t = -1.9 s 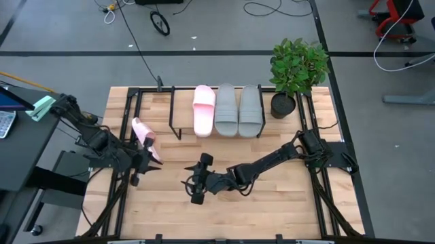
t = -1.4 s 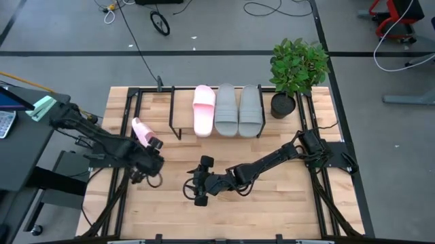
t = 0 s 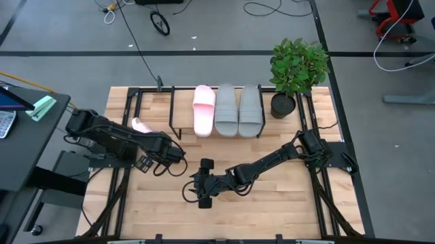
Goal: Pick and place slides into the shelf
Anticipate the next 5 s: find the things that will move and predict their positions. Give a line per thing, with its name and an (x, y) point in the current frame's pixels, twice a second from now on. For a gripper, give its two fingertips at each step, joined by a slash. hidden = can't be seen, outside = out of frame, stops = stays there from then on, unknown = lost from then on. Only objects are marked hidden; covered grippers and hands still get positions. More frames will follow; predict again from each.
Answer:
pink slide sandal: (146, 140) (148, 140) (144, 138) (146, 137) (164, 142) (165, 146) (165, 149) (169, 151) (176, 135) (178, 120) (178, 115)
robot's left gripper: (157, 148)/(149, 158) (157, 148)/(149, 158) (148, 148)/(144, 153) (149, 143)/(147, 147) (167, 149)/(165, 152) (171, 148)/(170, 152) (170, 151)/(169, 154) (166, 161)/(165, 164) (176, 146)/(174, 149) (178, 132)/(177, 135) (179, 126)/(178, 129)
robot's right gripper: (188, 190)/(189, 177) (189, 191)/(190, 179) (189, 192)/(190, 181) (195, 201)/(194, 189) (207, 197)/(207, 185) (200, 180)/(200, 167) (197, 176)/(196, 162) (197, 179)/(195, 165) (195, 171)/(196, 158) (196, 156)/(197, 143) (189, 146)/(190, 135)

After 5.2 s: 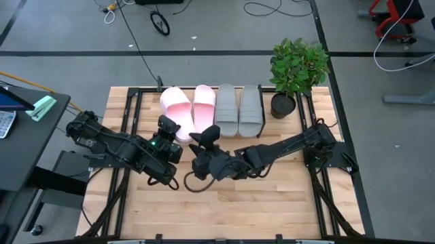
pink slide sandal: (177, 115) (177, 115) (177, 115) (178, 114) (184, 108) (195, 100) (187, 93) (186, 96) (186, 100) stops
robot's left gripper: (179, 126)/(178, 129) (179, 126)/(178, 129) (179, 126)/(178, 129) (179, 125)/(178, 129) (179, 123)/(177, 131) (163, 130)/(164, 138) (159, 138)/(159, 142) stops
robot's right gripper: (190, 145)/(190, 134) (187, 143)/(188, 134) (188, 142)/(189, 135) (189, 137)/(190, 134) (193, 128)/(194, 124) (195, 115)/(196, 111) (186, 103)/(188, 100) (182, 107)/(183, 104) (185, 113)/(186, 110) (188, 118)/(189, 115) (189, 116)/(190, 113)

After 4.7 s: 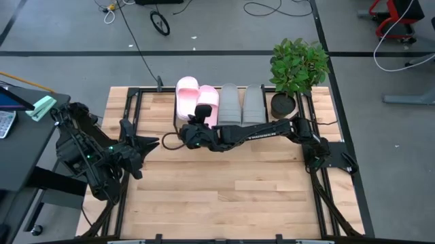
pink slide sandal: (188, 100) (189, 99) (190, 98) (191, 96) stops
robot's right gripper: (188, 117)/(189, 114) (190, 116)/(190, 113) (189, 115)/(189, 112) (192, 113)/(192, 110) (194, 112)/(194, 109) (192, 112)/(192, 110) (193, 110)/(193, 108) (191, 110)/(192, 108) (195, 109)/(195, 107) (196, 109)/(196, 107) (193, 117)/(193, 115)

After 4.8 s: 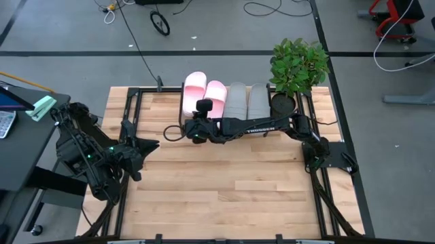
pink slide sandal: (194, 96) (193, 98) (192, 100) (192, 101) (191, 104) (191, 106) (190, 108) (190, 110) stops
robot's right gripper: (193, 115)/(193, 113) (194, 120)/(194, 118) (192, 123)/(192, 121) (192, 124)/(192, 121) (193, 127)/(193, 124) (193, 127)/(193, 125) (192, 130)/(192, 127) (192, 129)/(192, 126) (194, 135)/(193, 132) (196, 140)/(195, 132) (200, 137)/(199, 127)

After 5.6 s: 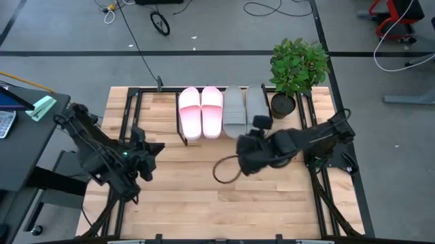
robot's left gripper: (164, 144)/(164, 145) (173, 147)/(174, 149) (178, 150)/(178, 150) (188, 141)/(188, 142) (189, 132)/(189, 133) (195, 132)/(195, 132) (190, 130)/(190, 130) (176, 130)/(176, 130) (171, 130)/(171, 130) (169, 130)/(169, 130) (174, 137)/(174, 138)
robot's right gripper: (244, 140)/(245, 134) (261, 147)/(262, 147) (275, 139)/(275, 139) (270, 142)/(270, 142) (267, 142)/(267, 142) (265, 135)/(265, 135) (264, 139)/(264, 139) (268, 138)/(268, 138) stops

